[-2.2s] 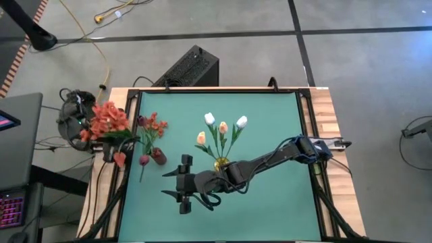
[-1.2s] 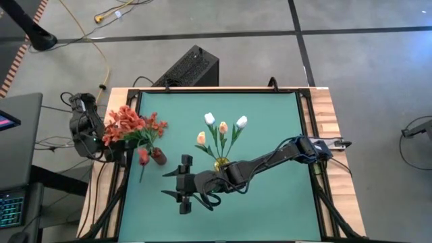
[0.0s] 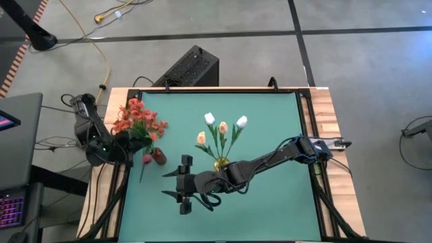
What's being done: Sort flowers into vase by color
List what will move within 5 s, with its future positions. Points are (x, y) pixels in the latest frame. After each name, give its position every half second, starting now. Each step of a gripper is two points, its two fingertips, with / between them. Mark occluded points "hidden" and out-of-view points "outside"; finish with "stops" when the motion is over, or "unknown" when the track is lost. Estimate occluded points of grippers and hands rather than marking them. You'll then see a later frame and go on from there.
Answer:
red flower spray with side bud: (136, 126) (138, 127) (138, 132) (143, 140) (142, 142) (142, 142) (148, 141) (153, 140) stops
pink tulip: (149, 156) (148, 158) (145, 157) (145, 170) (141, 165) (138, 164) (142, 162) (146, 159) stops
dark purple tulip: (147, 135) (146, 135) (144, 134) (143, 134) (140, 133) (137, 133) (141, 135) (145, 136) stops
robot's left gripper: (152, 142)/(152, 142) (153, 145)/(153, 145) (153, 147)/(153, 150) (151, 152)/(151, 158) (149, 146)/(149, 152) (146, 148)/(147, 154) (149, 149)/(149, 155) (140, 146)/(140, 153) (132, 134)/(133, 141) (123, 104)/(125, 111) (133, 91)/(138, 99)
robot's right gripper: (162, 191)/(163, 176) (162, 191)/(163, 176) (162, 191)/(163, 176) (162, 191)/(163, 176) (162, 191)/(163, 176) (162, 191)/(163, 176) (168, 186)/(169, 171) (170, 185)/(171, 171) (171, 185)/(172, 171) (172, 185)/(173, 171) (171, 175)/(173, 162)

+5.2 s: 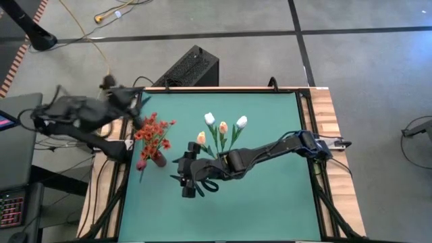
red flower spray: (151, 138) (151, 138) (151, 138) (151, 138) (151, 138) (152, 138) (159, 134) (160, 127) (140, 102) (120, 78) (125, 125)
peach tulip: (207, 148) (208, 146) (217, 144) stops
robot's left gripper: (145, 88)/(150, 96) (152, 66)/(158, 71) (145, 95)/(150, 98) (140, 123)/(145, 125) (141, 138)/(147, 141) (145, 141)/(151, 144) (151, 141)/(156, 144) (160, 130)/(160, 130) (153, 97)/(153, 97) (132, 93)/(132, 93) (150, 111)/(150, 111)
robot's right gripper: (171, 175)/(173, 162) (180, 174)/(181, 161) (205, 177)/(205, 165) (213, 198)/(211, 185) (215, 203)/(213, 190) (216, 203)/(213, 190) (217, 203)/(215, 190) (219, 204)/(217, 191) (219, 204)/(217, 191) (217, 202)/(215, 189) (212, 199)/(209, 186)

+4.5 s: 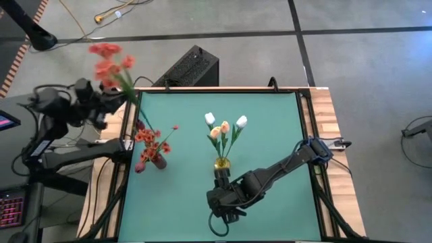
red flower spray: (120, 78) (125, 125) (129, 173) (134, 220) (163, 211) (168, 193) (170, 183) (172, 180) stops
robot's left gripper: (132, 93)/(132, 93) (150, 111)/(150, 111) (160, 145)/(160, 145) (140, 211)/(140, 211) (164, 204)/(164, 204) (161, 178)/(161, 178) (164, 171)/(164, 171) stops
robot's right gripper: (217, 202)/(215, 189) (212, 199)/(209, 186) (208, 190)/(205, 178) (207, 196)/(203, 183) (204, 203)/(200, 190) (202, 204)/(199, 191) (202, 203)/(198, 191) (202, 203)/(198, 190) (202, 203)/(198, 191) (203, 206)/(199, 194) (202, 209)/(198, 197)

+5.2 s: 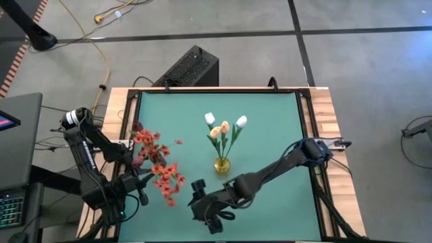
red flower spray: (167, 181) (167, 182) (167, 183) (166, 182) (163, 180) (159, 178) (160, 177) (161, 176) (159, 173) (157, 169) (155, 165)
robot's left gripper: (160, 169)/(160, 169) (160, 170)/(160, 170) (160, 170)/(160, 170) (160, 170)/(160, 170) (157, 171)/(157, 171) (155, 167)/(155, 167) (155, 167)/(155, 167) (155, 167)/(155, 167) (154, 168)/(155, 173) (148, 179)/(147, 184) (140, 181)/(140, 186)
robot's right gripper: (193, 218)/(189, 205) (173, 207)/(171, 194) (159, 185)/(160, 174) (159, 188)/(160, 176) (159, 197)/(161, 185) (156, 170)/(161, 159) (152, 168)/(157, 158) (154, 162)/(154, 162) (156, 159)/(156, 158) stops

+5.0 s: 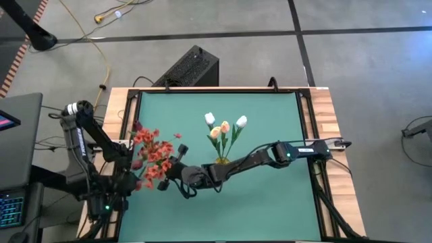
red flower spray with side bud: (153, 144) (153, 142) (154, 141) (162, 139) (161, 143) (160, 144) (159, 146) (159, 148) (157, 144) (153, 142) (153, 143)
red flower spray: (155, 165) (156, 164) (156, 162) (154, 154) (151, 152) (150, 152) (150, 157) (146, 165) (143, 157) stops
pink tulip: (144, 161) (145, 158) (145, 156) (145, 149) (145, 157) (143, 159) (142, 162) (141, 165) (139, 159) (136, 158) (135, 159)
dark purple tulip: (144, 138) (144, 137) (146, 136) (154, 132) (153, 138) (152, 138) (152, 141) (151, 144) (149, 139) (145, 138) (143, 138)
robot's left gripper: (140, 181)/(140, 186) (134, 181)/(134, 186) (132, 185)/(132, 190) (131, 173)/(131, 178) (131, 173)/(131, 177) (132, 172)/(132, 177) (133, 172)/(133, 177) (133, 172)/(133, 177) (133, 172)/(133, 177) (133, 172)/(133, 177) (127, 180)/(127, 185)
robot's right gripper: (155, 155)/(155, 155) (156, 155)/(156, 154) (156, 155)/(156, 154) (158, 152)/(158, 152) (159, 156)/(159, 155) (158, 158)/(158, 158) (157, 163)/(157, 161) (156, 162)/(158, 157) (156, 165)/(159, 155) (157, 165)/(160, 154) (167, 174)/(169, 162)

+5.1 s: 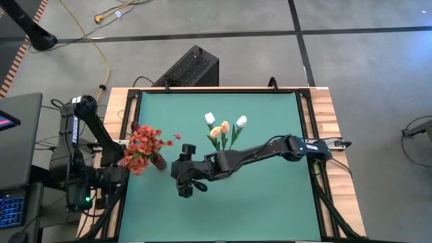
robot's left gripper: (124, 183)/(124, 188) (116, 188)/(115, 193) (110, 185)/(108, 186) (114, 155)/(114, 155) (123, 144)/(123, 144) (130, 135)/(130, 135) (152, 139)/(152, 139) (147, 97)/(147, 97) (145, 89)/(145, 89) (144, 82)/(144, 82) (151, 93)/(151, 93)
robot's right gripper: (171, 175)/(173, 163) (190, 177)/(191, 164) (208, 180)/(208, 167) (220, 184)/(216, 172) (244, 184)/(239, 170) (265, 171)/(260, 158) (265, 172)/(261, 159) (275, 162)/(271, 149) (284, 149)/(283, 143) (282, 148)/(282, 147) (283, 152)/(282, 151)

